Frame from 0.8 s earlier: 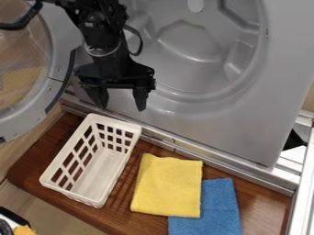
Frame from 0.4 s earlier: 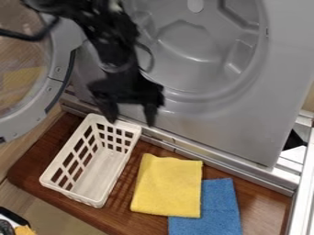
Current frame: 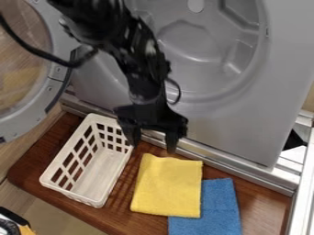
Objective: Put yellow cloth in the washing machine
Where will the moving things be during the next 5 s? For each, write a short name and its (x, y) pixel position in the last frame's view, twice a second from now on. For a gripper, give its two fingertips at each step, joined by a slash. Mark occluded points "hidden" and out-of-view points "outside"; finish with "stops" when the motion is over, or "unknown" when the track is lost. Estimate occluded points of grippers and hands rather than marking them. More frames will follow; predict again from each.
yellow cloth: (168, 186) (168, 186) (168, 186) (166, 185) (165, 184) (161, 165) (161, 129) (181, 92) (194, 77) (193, 78) (192, 80)
white plastic basket: (91, 160) (91, 160) (105, 161) (94, 162) (83, 162) (79, 162) stops
black robot gripper: (135, 147)/(171, 153) (141, 165)/(176, 172) (155, 174)/(185, 180) (157, 171)/(178, 175) (159, 168)/(171, 171) (155, 148)/(164, 150) (153, 112)/(162, 113) (172, 79)/(181, 79) (191, 69)/(200, 70) (187, 74)/(207, 73) (173, 72)/(203, 70)

